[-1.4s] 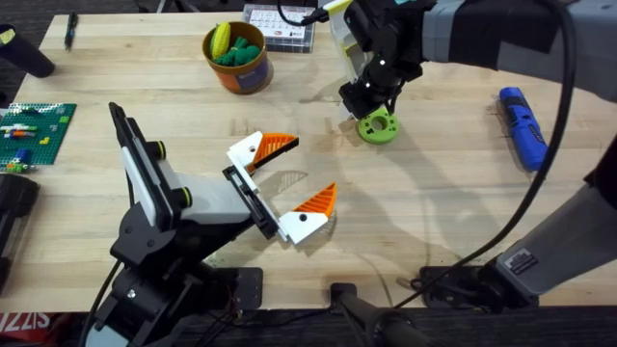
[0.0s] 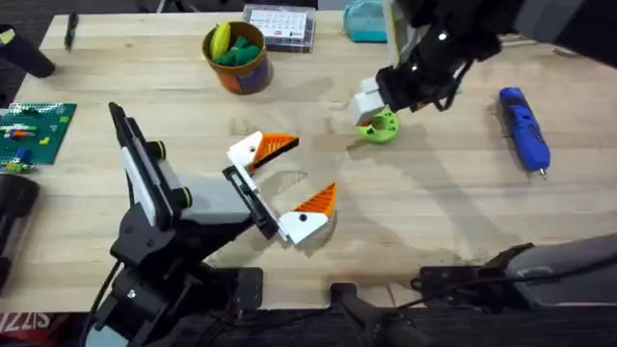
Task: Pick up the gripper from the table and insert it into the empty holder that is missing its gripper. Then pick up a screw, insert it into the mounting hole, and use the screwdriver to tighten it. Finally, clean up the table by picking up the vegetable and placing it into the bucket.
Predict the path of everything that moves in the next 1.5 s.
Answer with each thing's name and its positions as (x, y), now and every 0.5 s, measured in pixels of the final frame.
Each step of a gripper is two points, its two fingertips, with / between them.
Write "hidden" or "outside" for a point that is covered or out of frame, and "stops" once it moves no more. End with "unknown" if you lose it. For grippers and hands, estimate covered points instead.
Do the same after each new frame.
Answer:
right gripper: (359, 125)/(416, 108) (350, 131)/(393, 120) (353, 133)/(382, 126) (360, 134)/(374, 129)

